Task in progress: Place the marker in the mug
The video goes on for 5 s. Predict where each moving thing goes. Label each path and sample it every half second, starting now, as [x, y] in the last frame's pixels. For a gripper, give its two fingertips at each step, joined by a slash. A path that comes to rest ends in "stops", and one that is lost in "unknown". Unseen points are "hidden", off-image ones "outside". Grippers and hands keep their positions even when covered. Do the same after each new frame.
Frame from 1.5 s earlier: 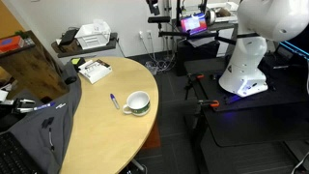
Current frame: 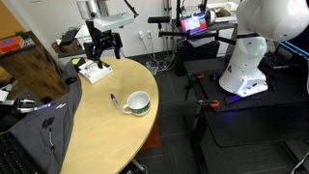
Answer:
blue-capped gray marker: [115, 101] [115, 101] [115, 101] [115, 102] [115, 102] [115, 102] [113, 99] [112, 86] [120, 77] [129, 66] [134, 59]
gripper: [117, 59]/[101, 67] [117, 79]/[101, 86] [118, 89]/[103, 94] [116, 93]/[102, 98] [119, 97]/[107, 101] [115, 98]/[112, 100] [113, 97]/[110, 99] [113, 81]/[109, 83] [120, 73]/[117, 74] [131, 62]/[128, 63] [135, 55]/[133, 55]

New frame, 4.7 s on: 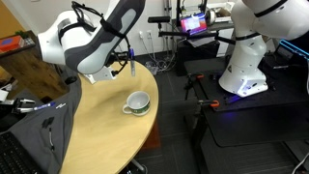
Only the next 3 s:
blue-capped gray marker: [132, 62] [134, 58] [135, 60] [141, 68] [140, 80] hidden hidden
gripper: [134, 59]/[131, 60] [135, 55]/[132, 55] [134, 55]/[132, 55] [145, 64]/[142, 63] [142, 79]/[139, 78] [142, 87]/[140, 86] [141, 94]/[138, 92]

